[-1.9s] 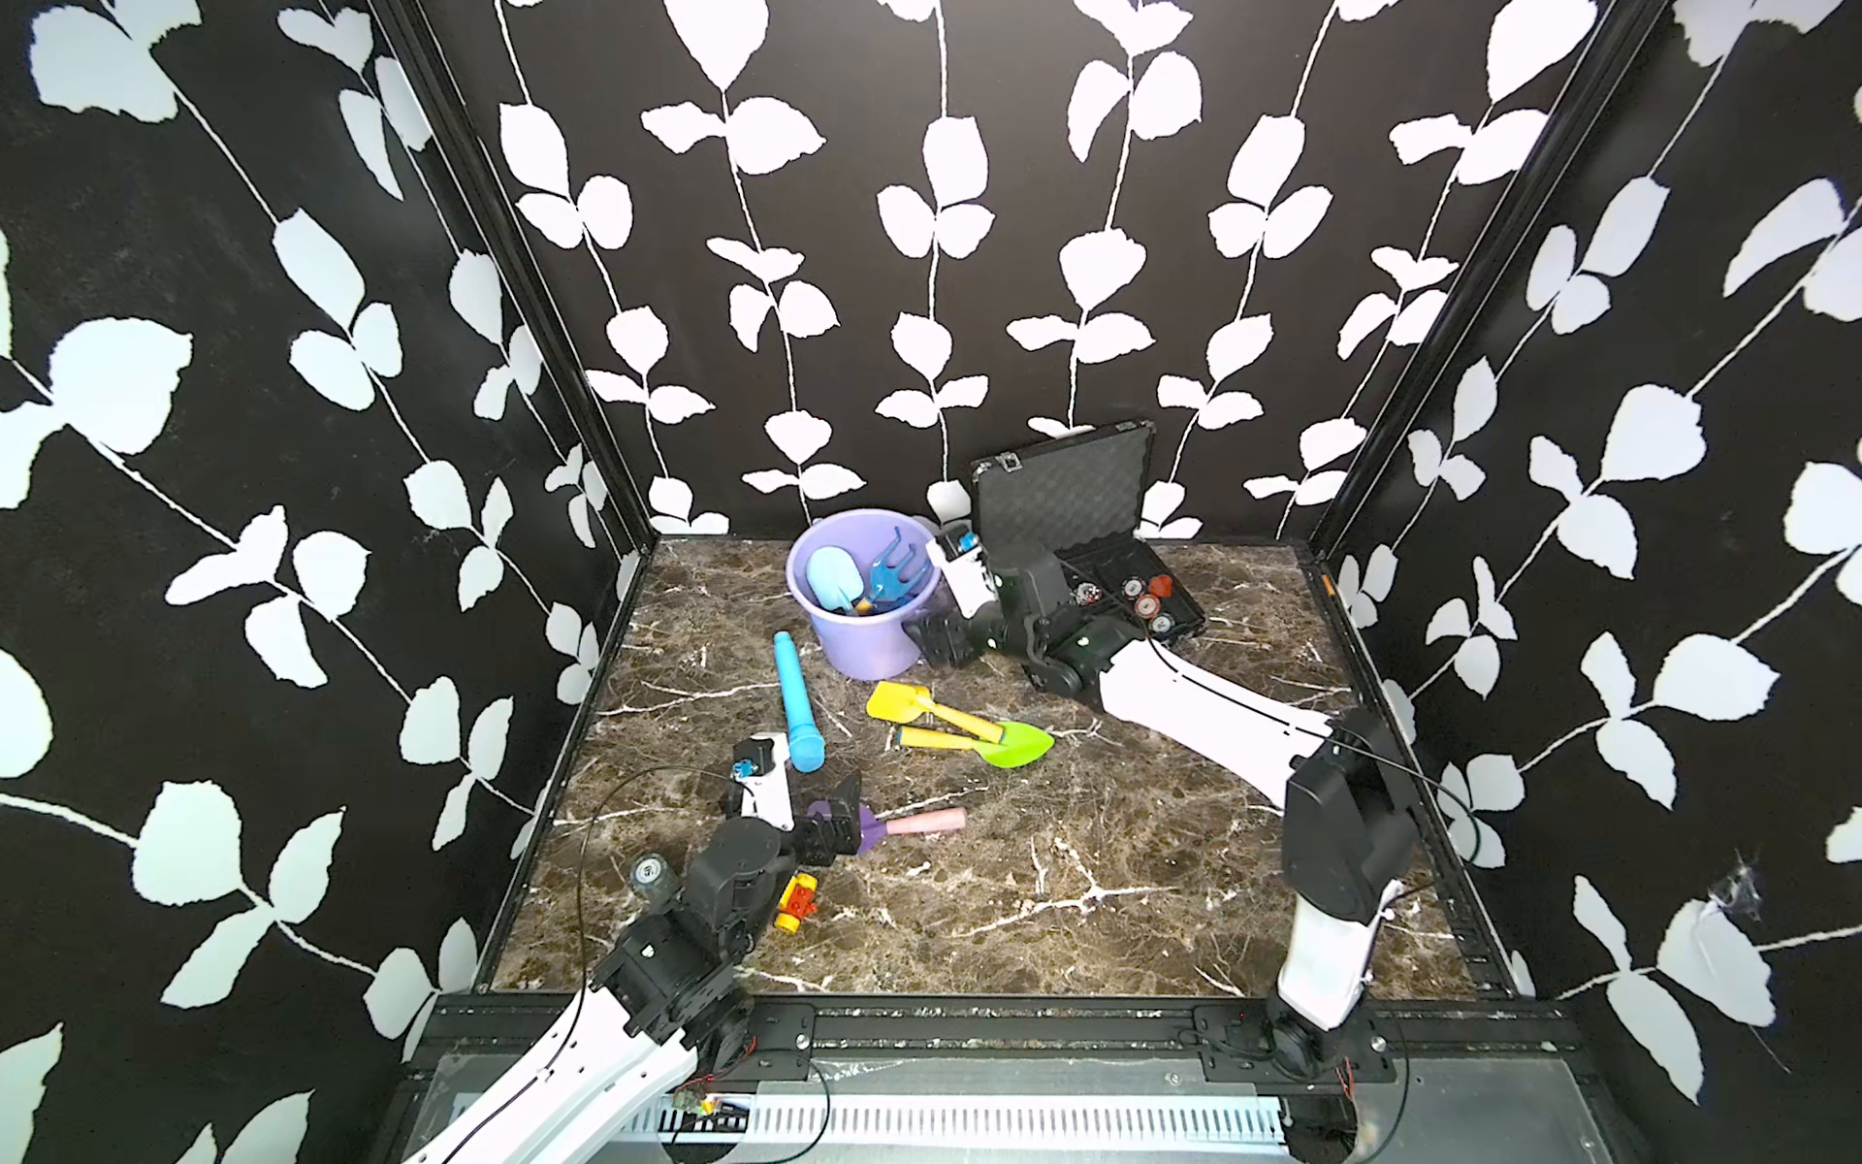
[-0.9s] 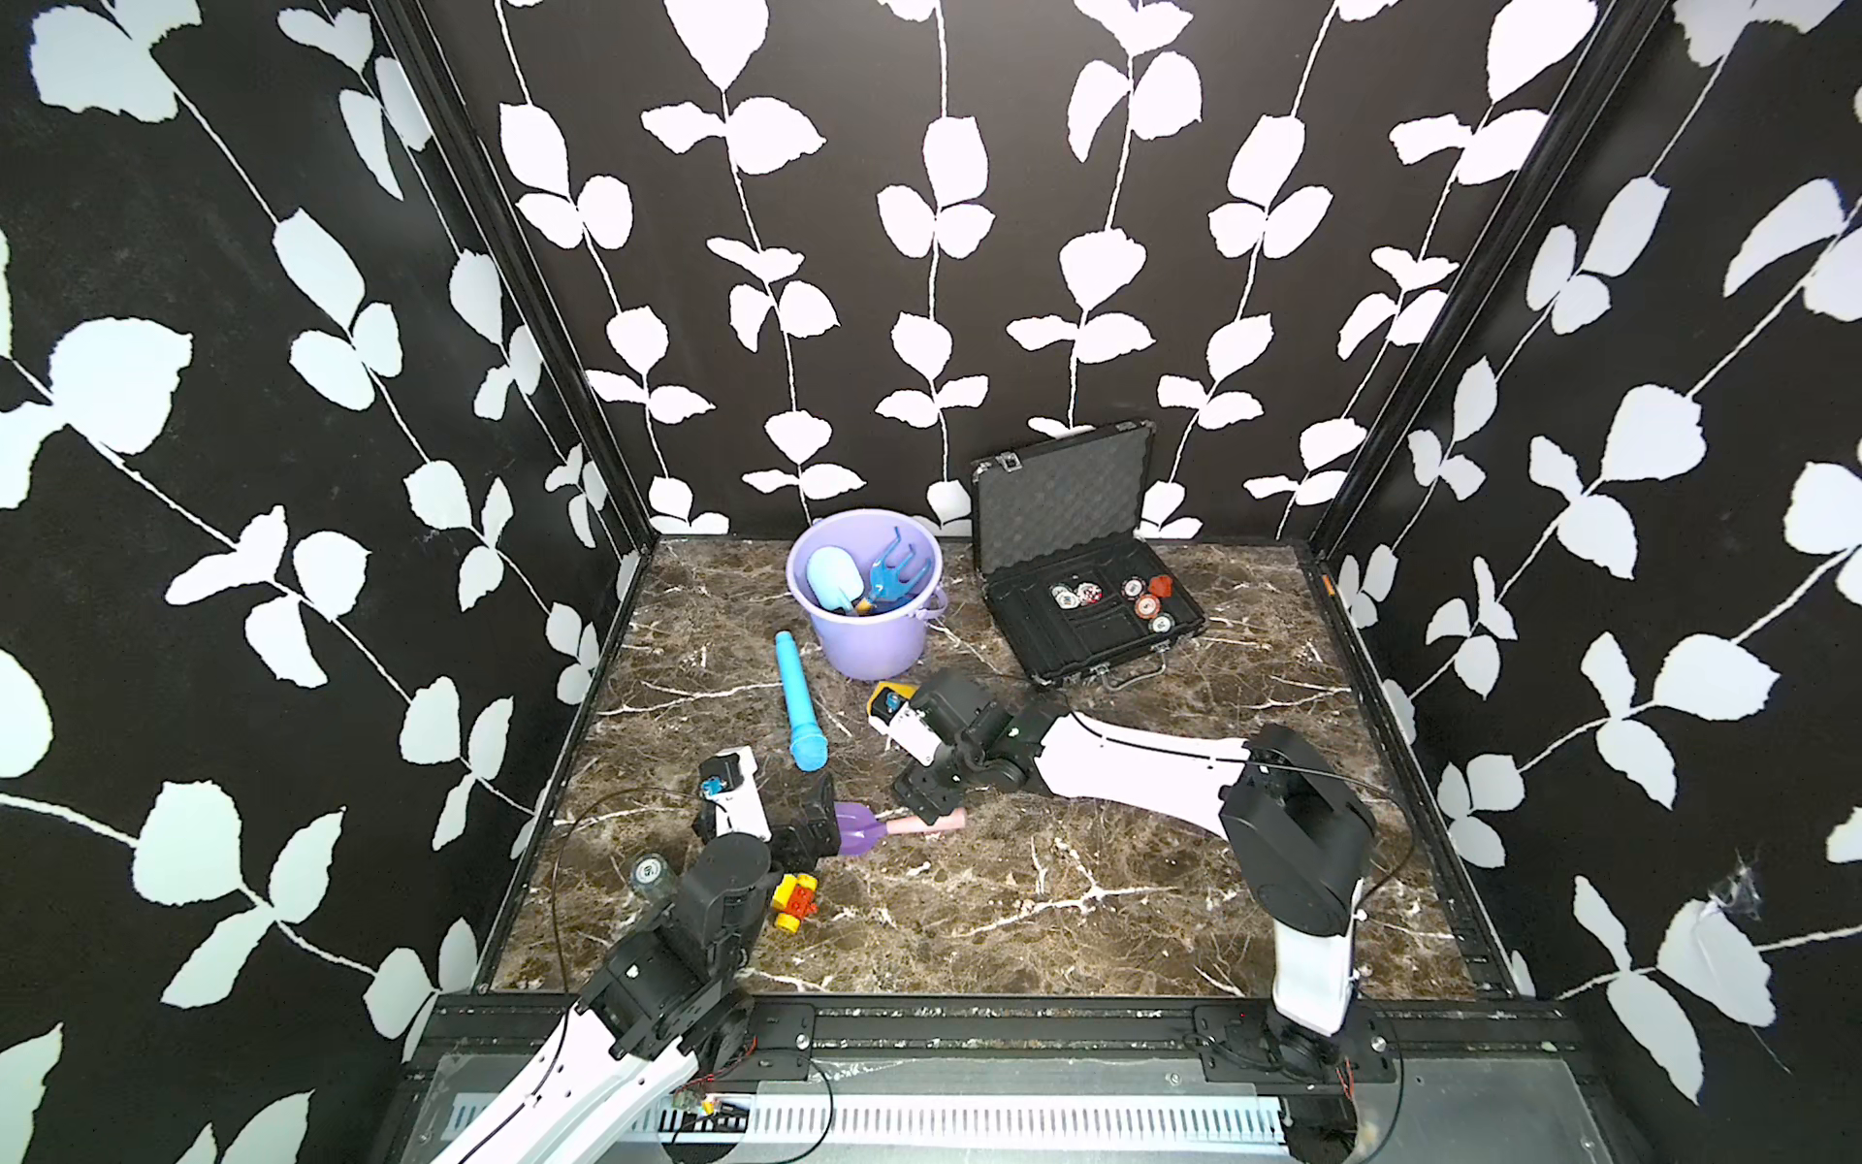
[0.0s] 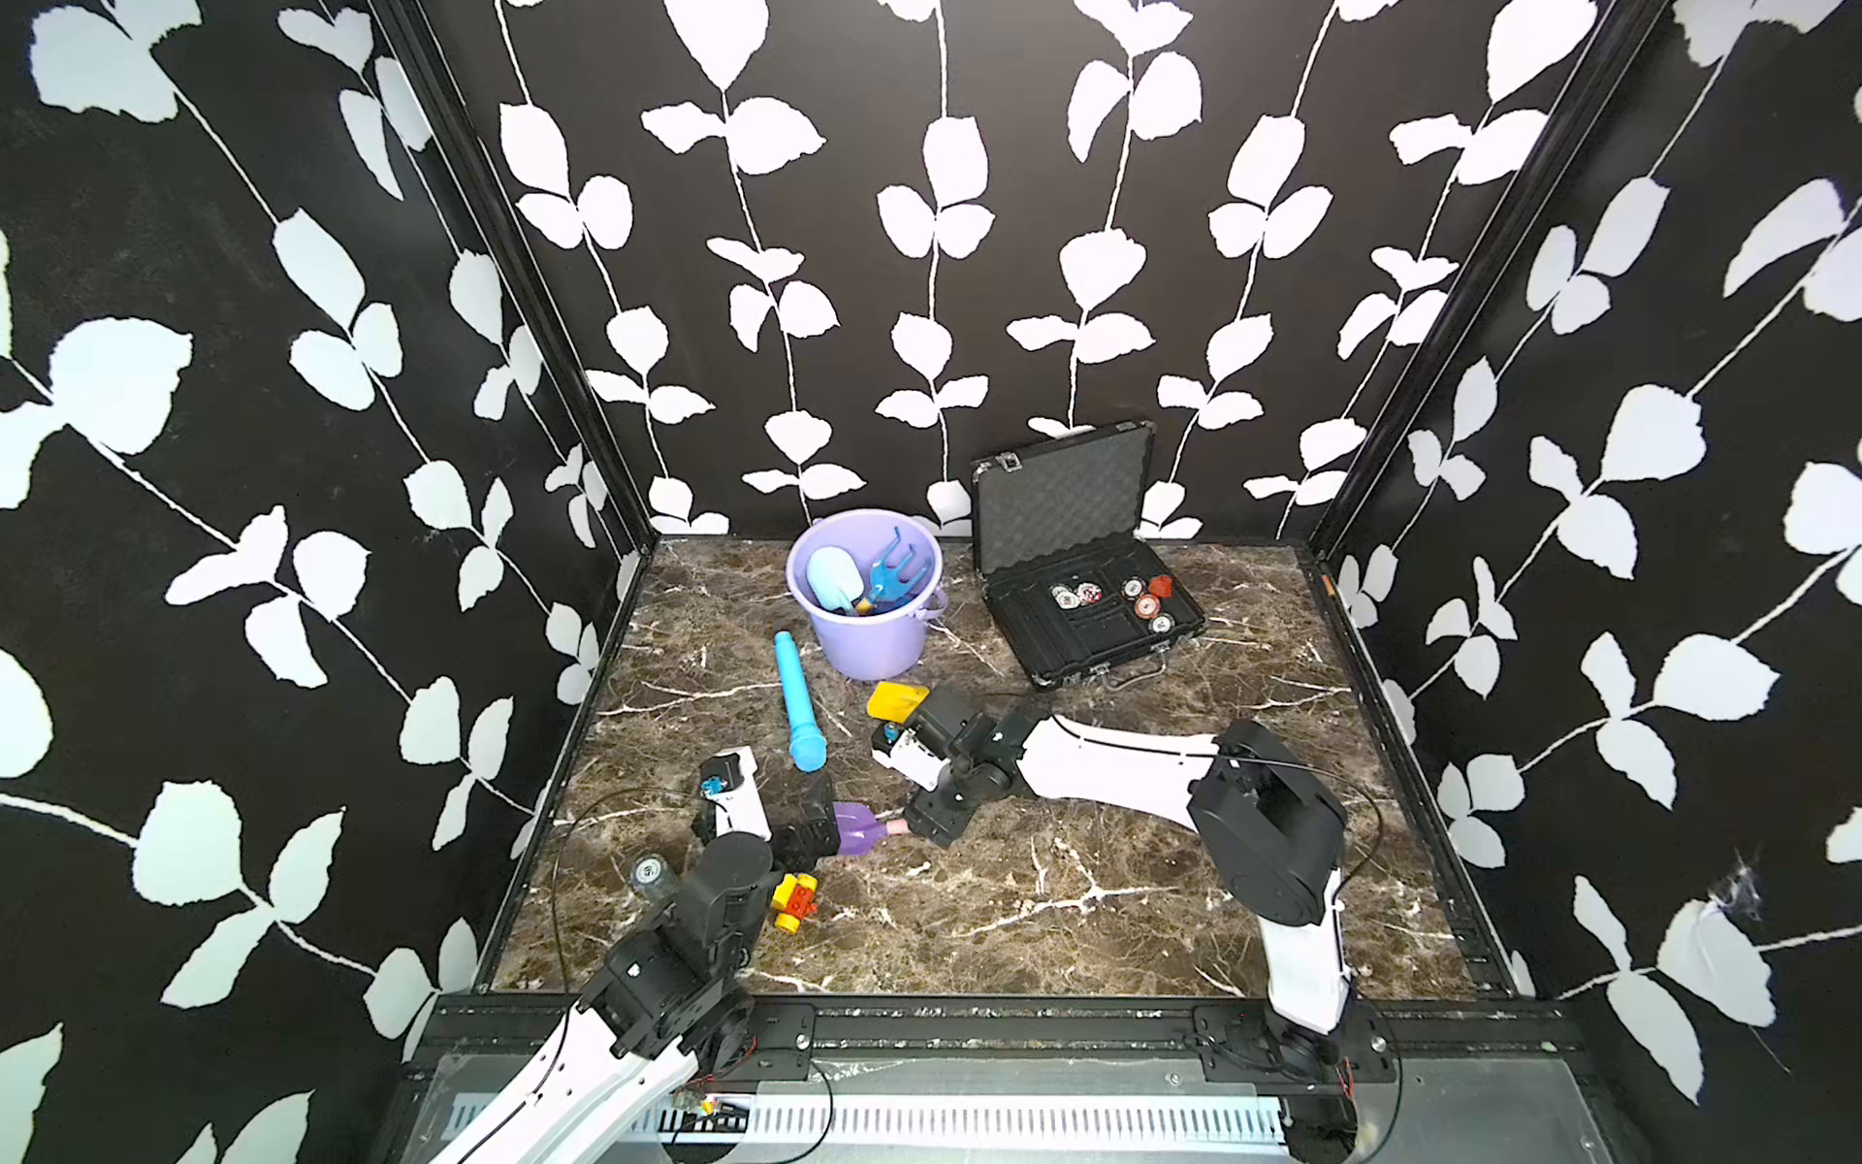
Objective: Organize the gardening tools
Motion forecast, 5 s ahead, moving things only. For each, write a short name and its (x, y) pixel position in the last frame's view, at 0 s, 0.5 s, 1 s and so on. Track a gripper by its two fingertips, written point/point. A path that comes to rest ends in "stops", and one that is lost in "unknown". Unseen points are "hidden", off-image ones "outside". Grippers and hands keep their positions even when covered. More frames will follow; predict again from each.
purple shovel with pink handle: (890, 826) (890, 826) (901, 816) (911, 806) (924, 790) (945, 760) (957, 752) (957, 762) (954, 768) (951, 764) (930, 728)
robot's left gripper: (751, 788)/(828, 778) (751, 789)/(828, 778) (752, 790)/(828, 779) (752, 791)/(828, 779) (770, 791)/(845, 783) (819, 760)/(893, 761) (864, 737)/(928, 745) (890, 724)/(935, 733) (913, 730)/(929, 733) (917, 727)/(921, 727) (898, 695)/(902, 696)
robot's right gripper: (912, 832)/(939, 789) (918, 848)/(939, 809) (931, 847)/(939, 833) (949, 856)/(957, 840) (973, 838)/(983, 824) (986, 816)/(998, 804) (990, 812)/(1003, 800) (983, 823)/(994, 809) (980, 825)/(992, 812) (980, 824)/(993, 810) (979, 810)/(1030, 767)

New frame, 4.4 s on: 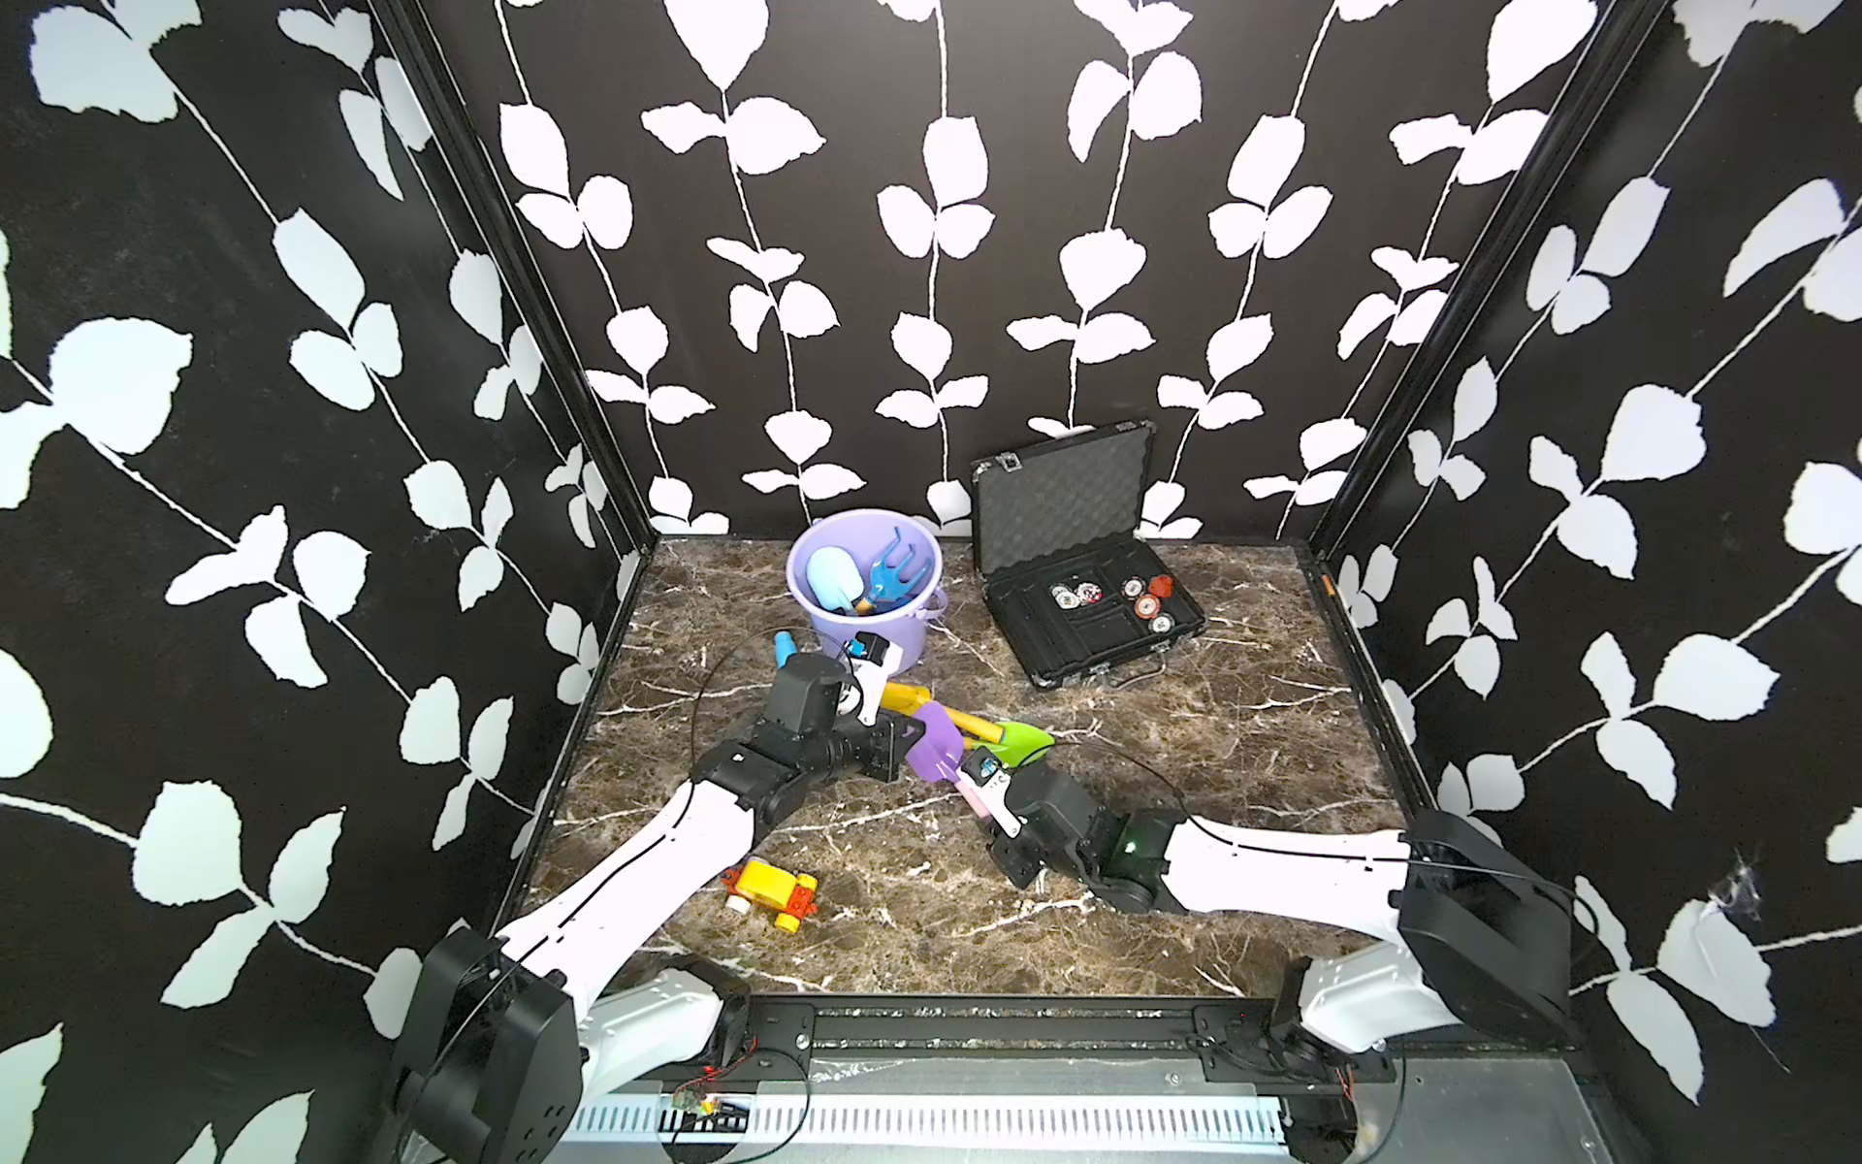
purple shovel with pink handle: (954, 768) (940, 748) (893, 649) (847, 550) hidden hidden (890, 567) stops
robot's left gripper: (918, 727)/(921, 728) (902, 709)/(906, 710) (868, 624)/(873, 625) (816, 504)/(822, 505) (851, 494)/(856, 496) (869, 508)/(873, 510) (862, 513)/(866, 514) (869, 547)/(873, 549) (857, 560)/(885, 574) (811, 556)/(877, 574) (800, 639)/(876, 648)
robot's right gripper: (981, 824)/(992, 811) (972, 814)/(1020, 771) (1006, 796)/(1073, 756) (1022, 780)/(1094, 748) (1029, 769)/(1101, 743) (1023, 755)/(1091, 732) (982, 741)/(1033, 716) (966, 731)/(1006, 707) (959, 729)/(991, 706) stops

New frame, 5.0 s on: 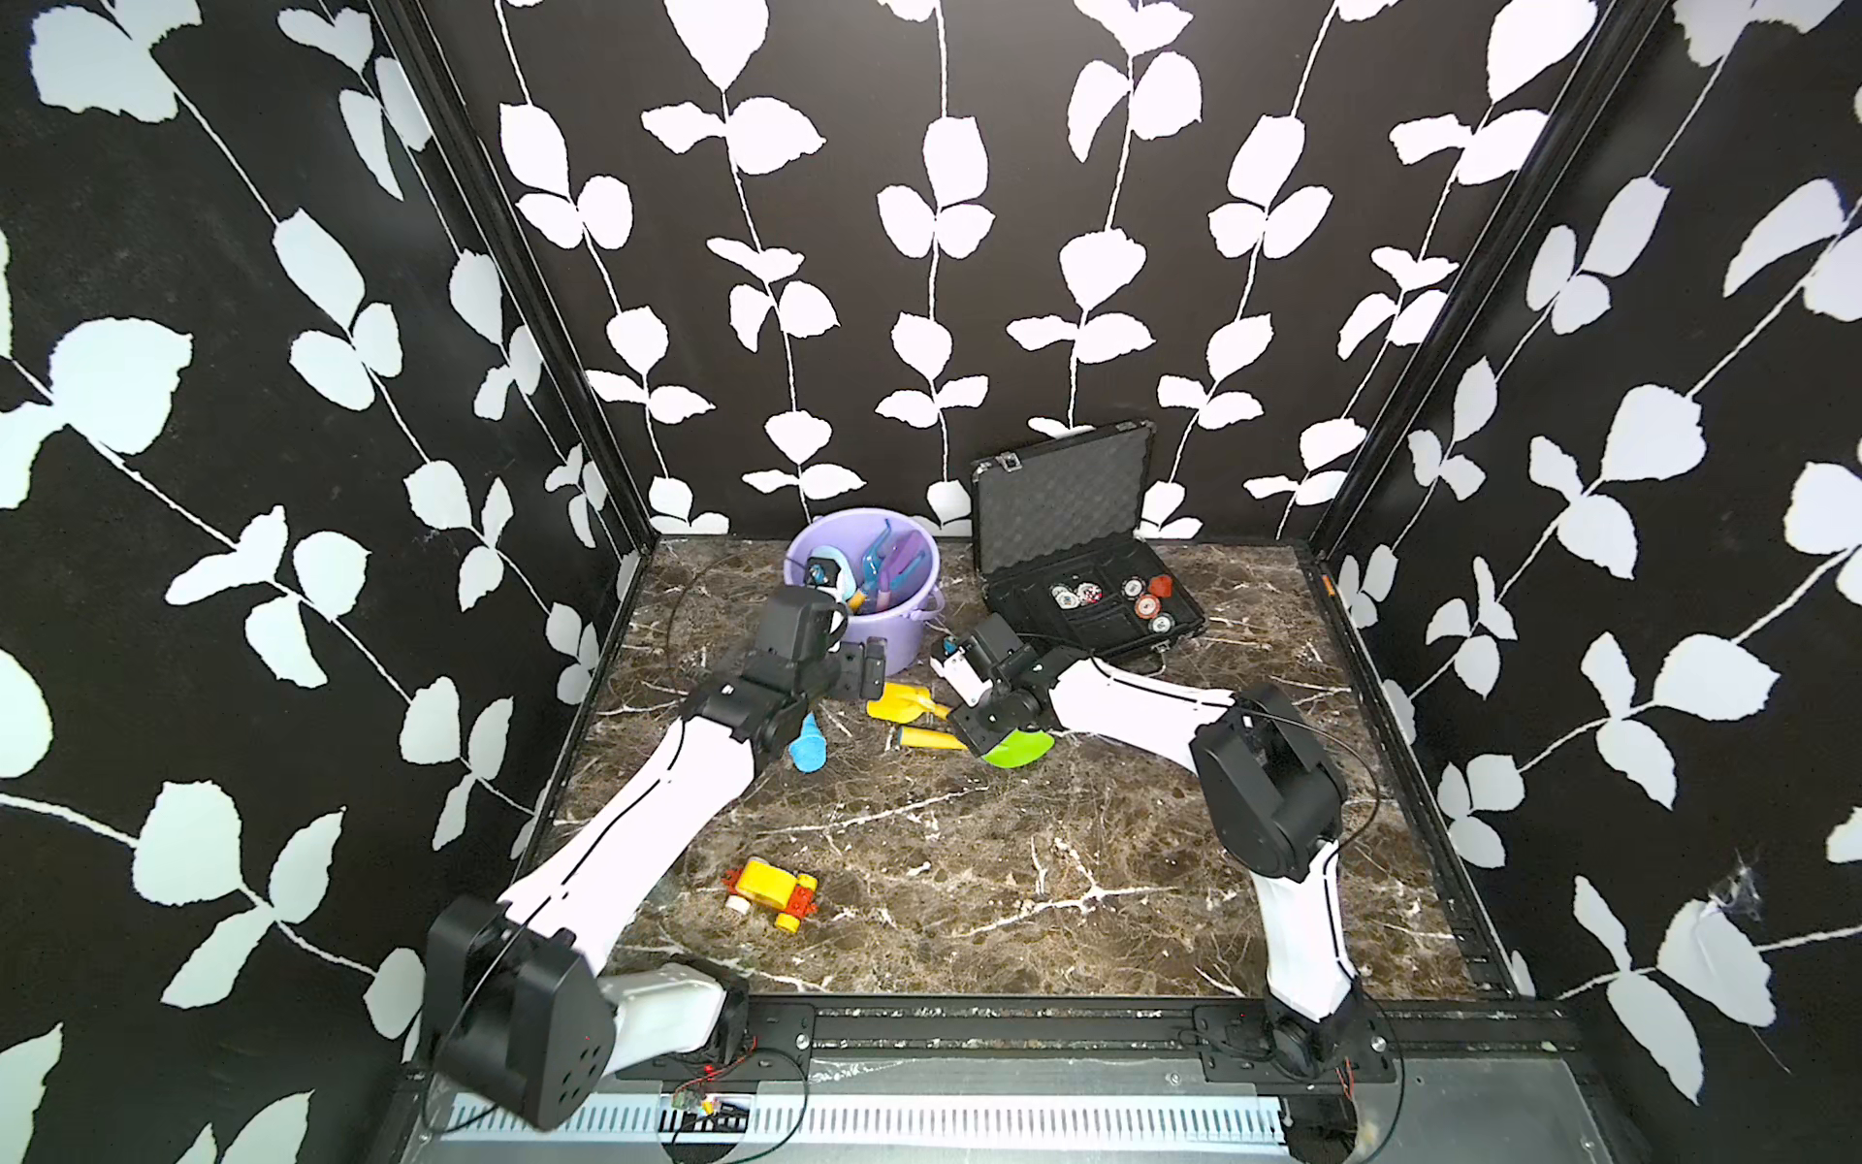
yellow shovel: (928, 710) (937, 709) (946, 708) (951, 710) (951, 717) (951, 723) (949, 734) (944, 741) (940, 732) (919, 695) (877, 570)
robot's left gripper: (800, 639)/(876, 648) (787, 685)/(863, 685) (775, 695)/(852, 689) (770, 701)/(845, 689) (800, 713)/(868, 700) (838, 707)/(899, 697) (875, 708)/(925, 699) (893, 704)/(919, 702) (916, 698)/(921, 698) (903, 674)/(908, 675) (866, 536)/(873, 538)
robot's right gripper: (956, 734)/(983, 713) (951, 731)/(973, 712) (957, 728)/(967, 719) (984, 740)/(994, 730) (986, 774)/(997, 763) (982, 772)/(994, 760) (963, 781)/(973, 766) (960, 784)/(969, 769) (951, 779)/(960, 765) (932, 782)/(979, 719) (980, 724)/(1049, 691)

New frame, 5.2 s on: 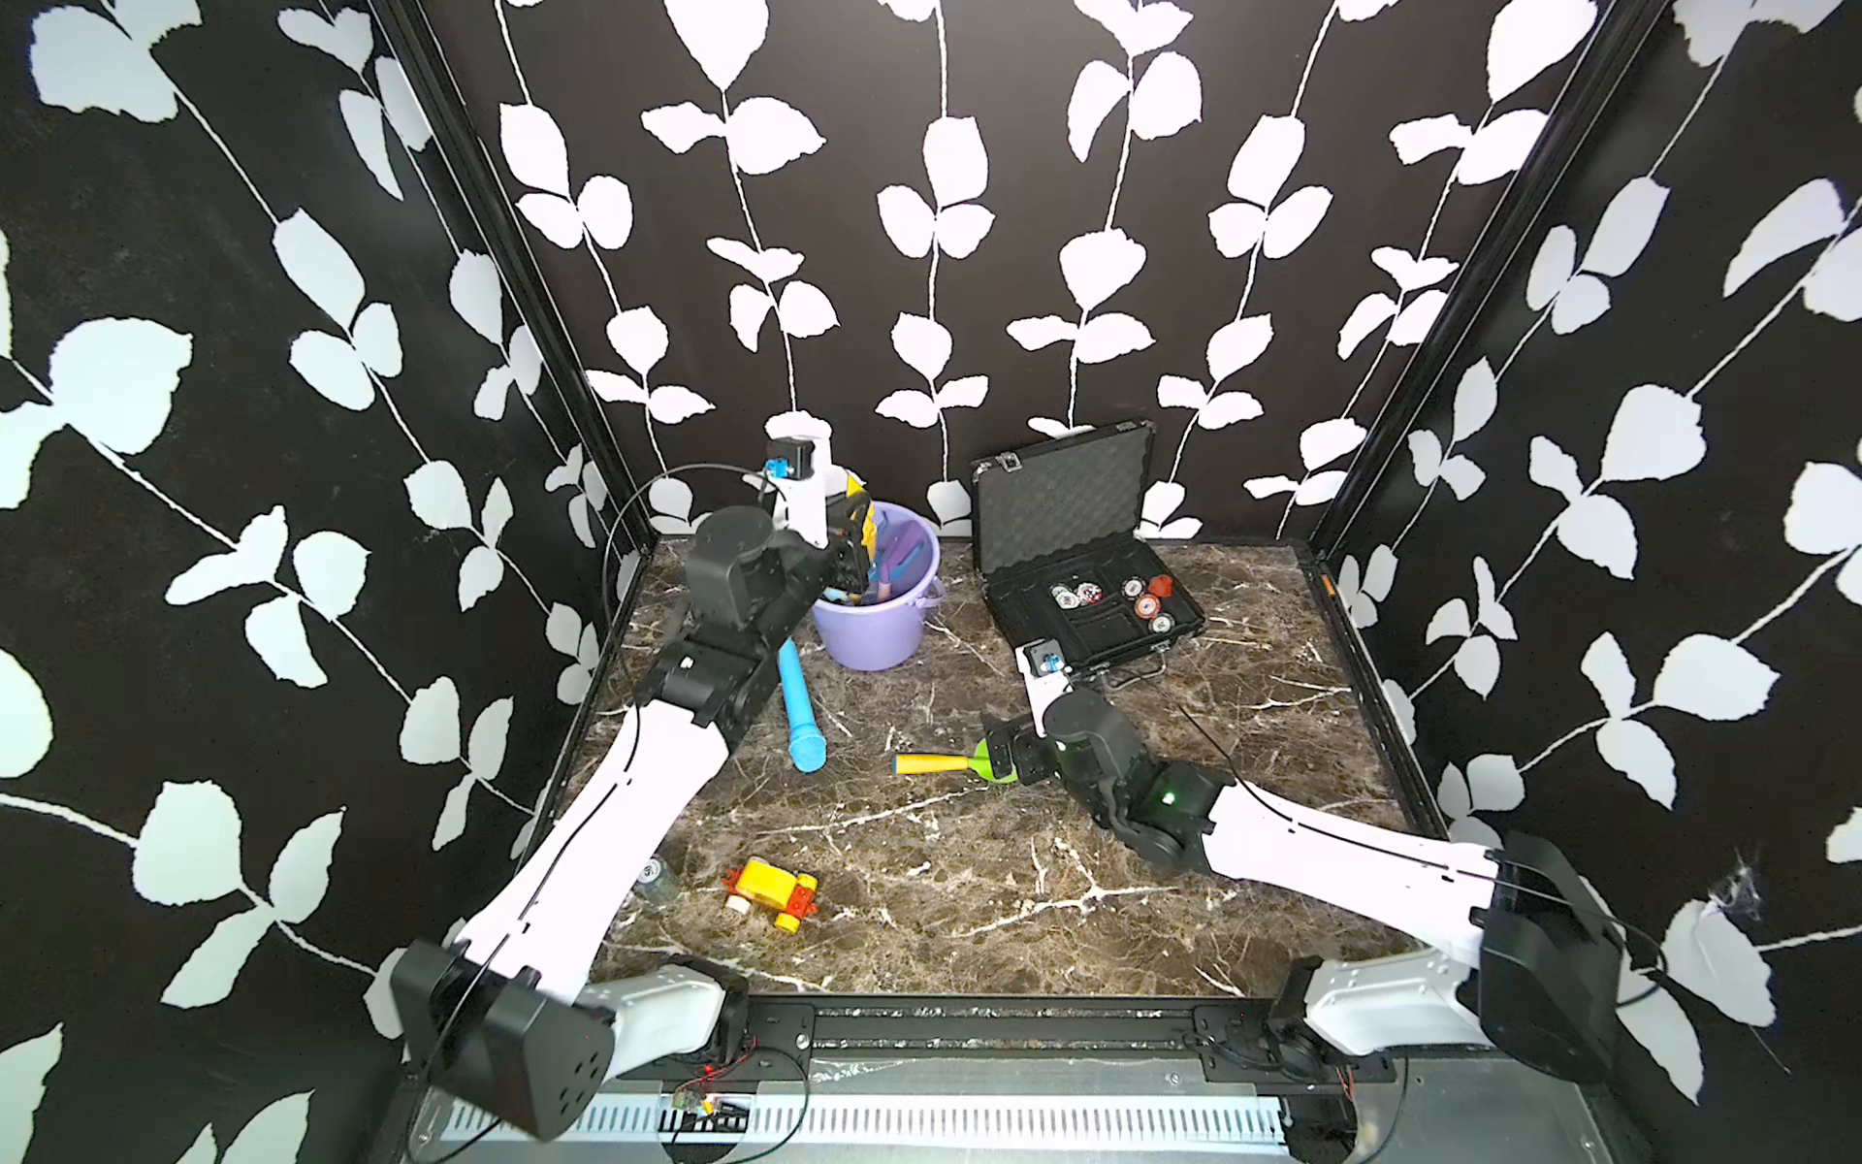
yellow shovel: (858, 512) (851, 551) (859, 556) (859, 565) hidden (870, 559) stops
robot's left gripper: (854, 494)/(862, 496) (834, 505)/(841, 505) (852, 511)/(858, 511) (851, 528)/(857, 528) (853, 553)/(859, 552) (846, 553)/(870, 552) (807, 529)/(860, 527) (764, 580)/(838, 574) (758, 637)/(831, 628) (739, 688)/(814, 675) (735, 746)/(807, 729)
robot's right gripper: (983, 714)/(1055, 687) (944, 712)/(1007, 688) (912, 720)/(957, 702) (895, 730)/(935, 713) (886, 743)/(916, 731) (874, 759)/(901, 748) (871, 778)/(896, 767) (874, 792)/(898, 781) (898, 819)/(924, 807) (934, 854)/(969, 837) (964, 836)/(1012, 815)

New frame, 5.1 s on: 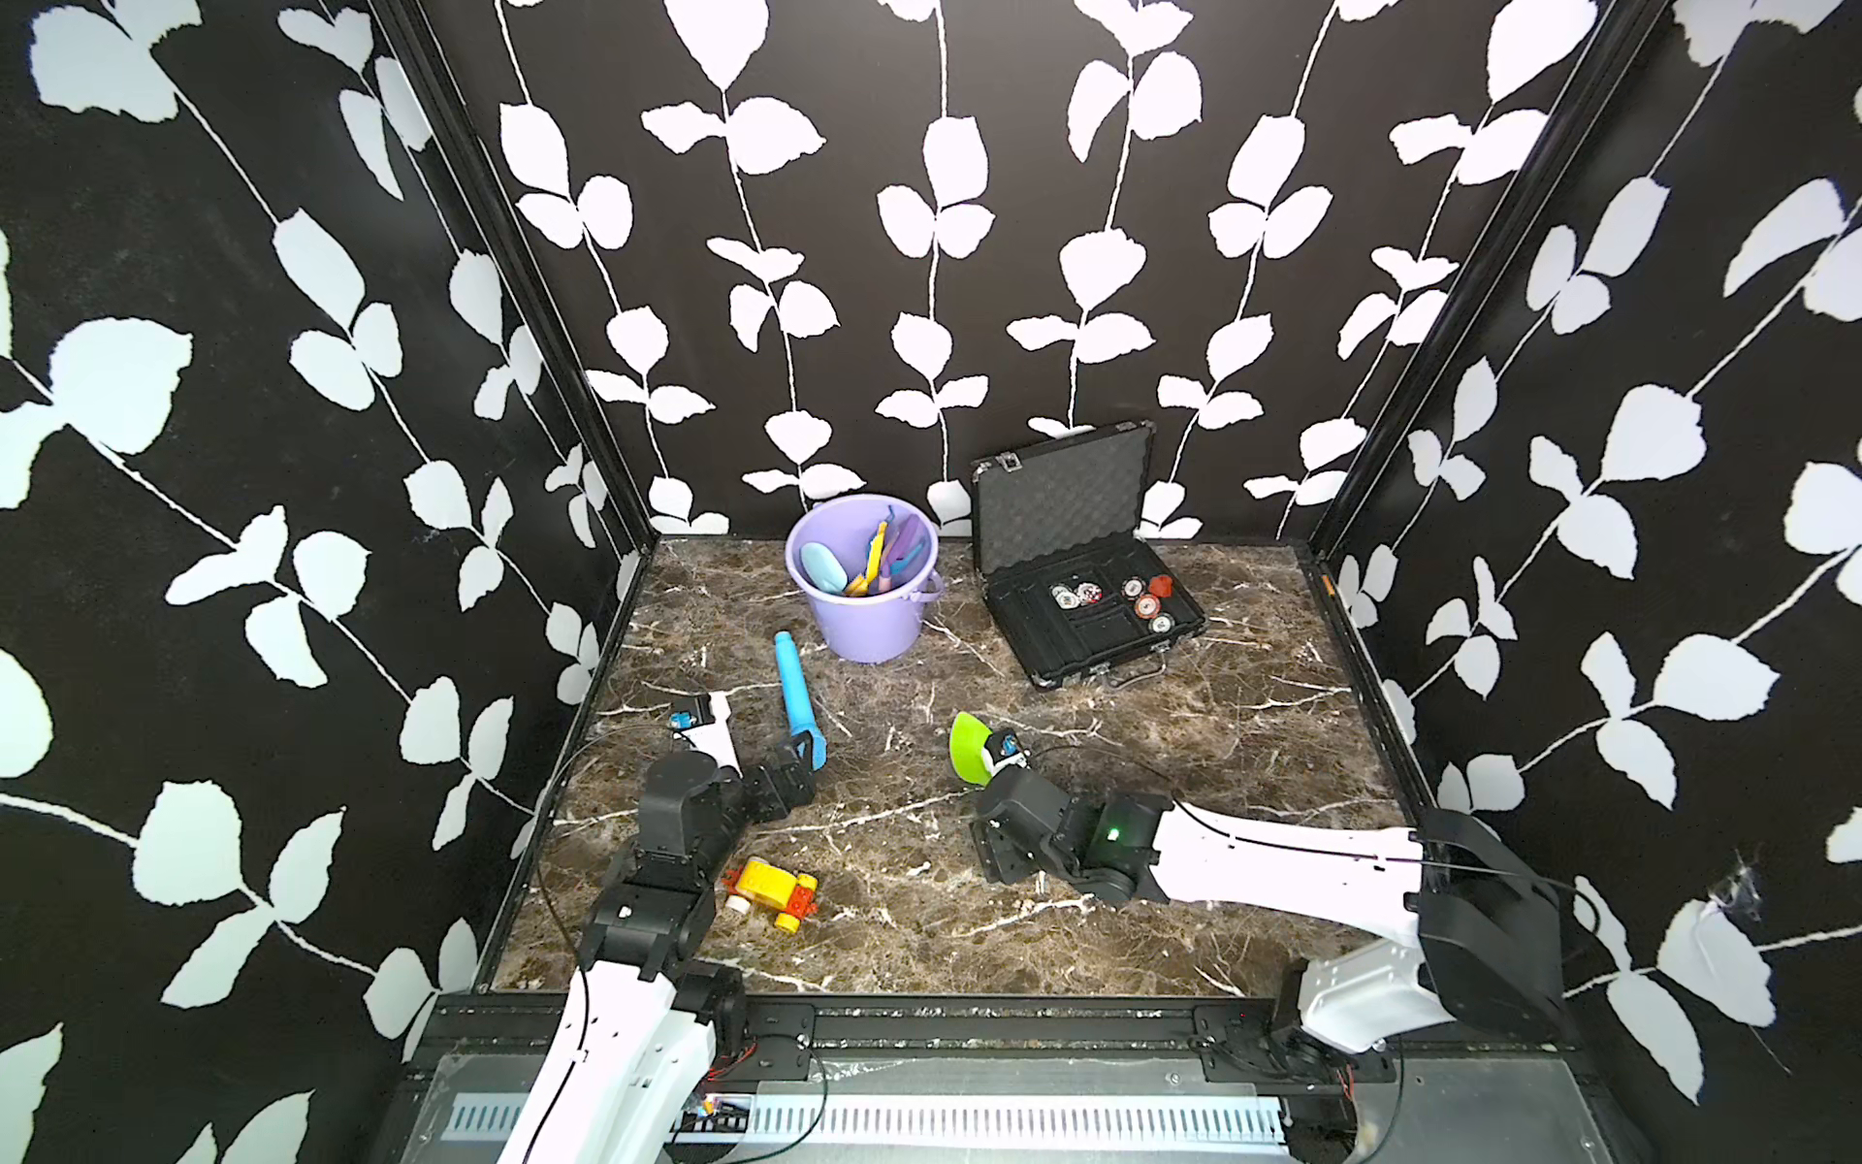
green trowel with yellow handle: (986, 777) (989, 777) (981, 779) (972, 782) (959, 774) (947, 762) (945, 748) (940, 745) (925, 716) (911, 687) (860, 547)
robot's left gripper: (737, 754)/(807, 736) (744, 763)/(812, 745) (747, 773)/(815, 752) (747, 772)/(814, 750) (764, 770)/(827, 747) (799, 746)/(855, 728) (858, 709)/(915, 708) (904, 691)/(939, 696) (906, 691)/(926, 695) (902, 673)/(904, 674) (825, 512)/(828, 512)
robot's right gripper: (976, 835)/(1028, 812) (995, 840)/(1051, 818) (988, 833)/(1025, 820) (990, 829)/(1005, 822) (978, 831)/(993, 821) (962, 814)/(977, 803) (960, 805)/(975, 794) (954, 798)/(969, 786) (950, 787)/(965, 775) (936, 783)/(977, 753) (976, 767)/(1047, 732)

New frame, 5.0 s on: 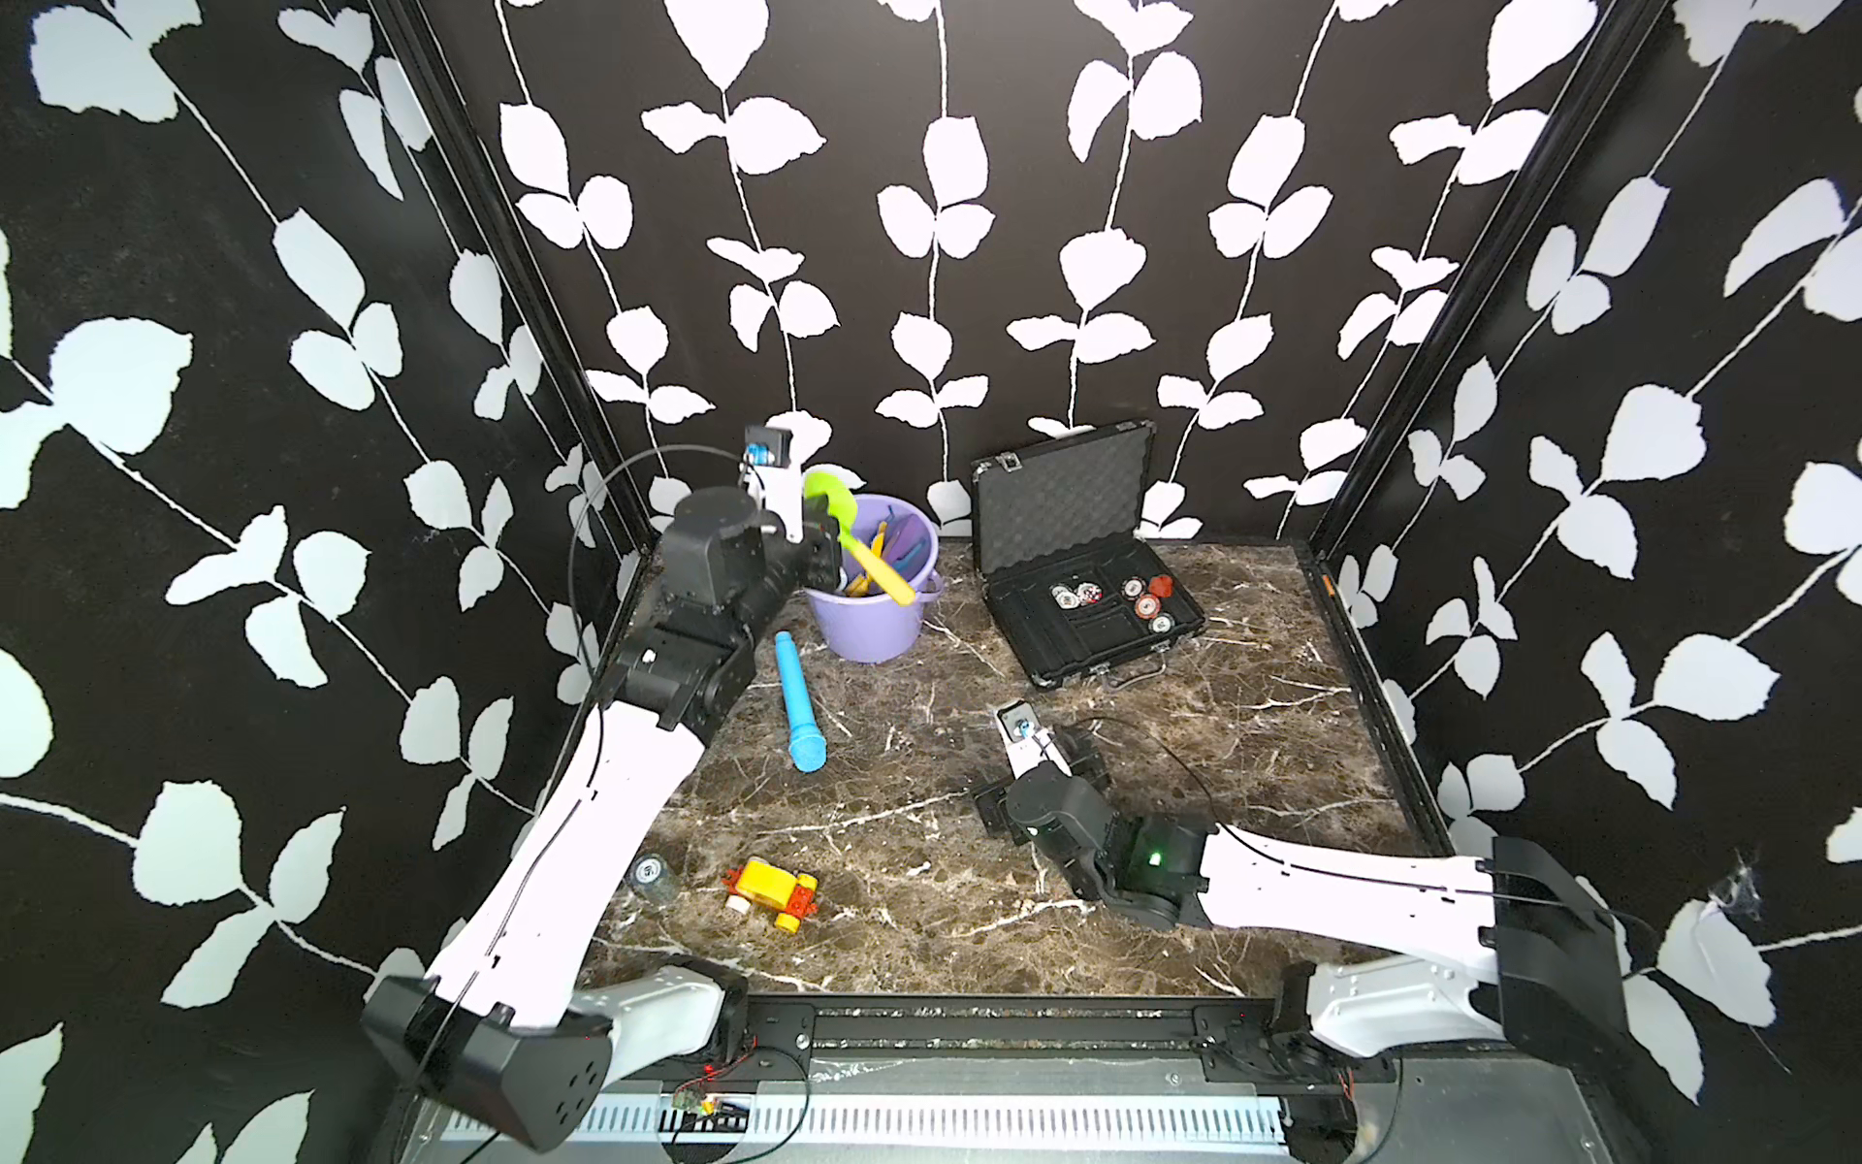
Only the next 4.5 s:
robot's left gripper: (821, 499)/(824, 500) (815, 458)/(818, 459) (826, 493)/(829, 494) (817, 504)/(857, 520) (784, 476)/(852, 498) (707, 578)/(791, 578) (702, 702)/(781, 701) (719, 683)/(793, 689) stops
robot's right gripper: (979, 767)/(1051, 731) (1019, 757)/(1097, 730) (1098, 748)/(1182, 736) (1143, 741)/(1229, 734) (1148, 729)/(1231, 723) (1170, 705)/(1254, 695) (1227, 734)/(1309, 737) (1211, 731)/(1284, 730) (1193, 712)/(1262, 707) (1197, 692)/(1263, 690)

